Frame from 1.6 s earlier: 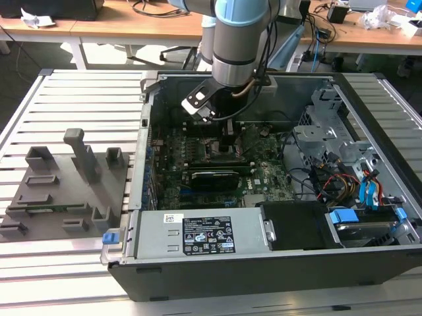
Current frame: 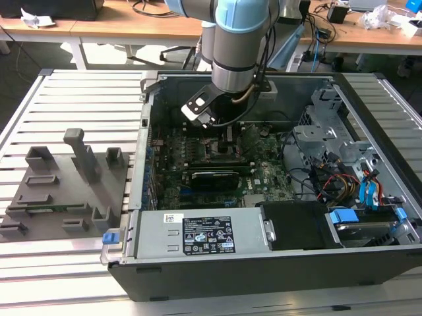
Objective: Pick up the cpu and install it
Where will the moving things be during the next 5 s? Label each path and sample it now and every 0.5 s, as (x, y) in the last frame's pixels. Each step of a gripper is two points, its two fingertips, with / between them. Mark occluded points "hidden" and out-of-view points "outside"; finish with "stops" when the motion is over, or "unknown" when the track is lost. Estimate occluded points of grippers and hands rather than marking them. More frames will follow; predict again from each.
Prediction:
gripper: (222, 152)/(222, 152) (225, 150)/(225, 150) (227, 140)/(226, 140) (228, 129)/(228, 129) (228, 129)/(228, 129) (228, 129)/(228, 128) (238, 128)/(238, 127) (245, 127)/(245, 127) (253, 126)/(253, 126) (260, 126)/(260, 126) (265, 127)/(265, 127)

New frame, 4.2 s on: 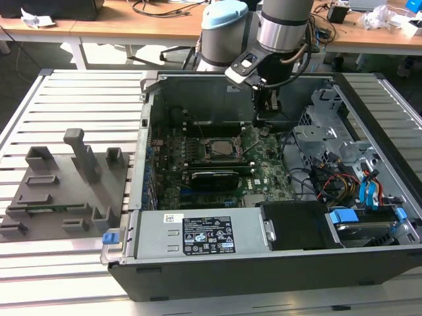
metal CPU socket load plate: (248, 140) (248, 140) (248, 140) (247, 139) (246, 138) (241, 140) (235, 142) (230, 144) (224, 147) stops
gripper: (256, 126)/(256, 126) (264, 126)/(263, 126) (266, 128)/(265, 128) (262, 132)/(262, 132) (258, 132)/(258, 132) (252, 132)/(252, 132) (249, 132)/(249, 132) (246, 132)/(246, 132) (244, 132)/(244, 132) (242, 132)/(242, 132) (236, 134)/(236, 134)

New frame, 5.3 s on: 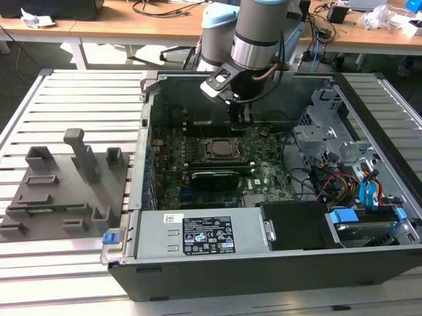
gripper: (232, 136)/(232, 136) (222, 139)/(222, 139) (217, 142)/(216, 142) (214, 144)/(214, 144) (213, 146)/(213, 146) (213, 147)/(213, 146) (213, 145)/(213, 145) (221, 143)/(221, 143) (226, 141)/(226, 141) (228, 131)/(228, 131) (229, 126)/(229, 126)

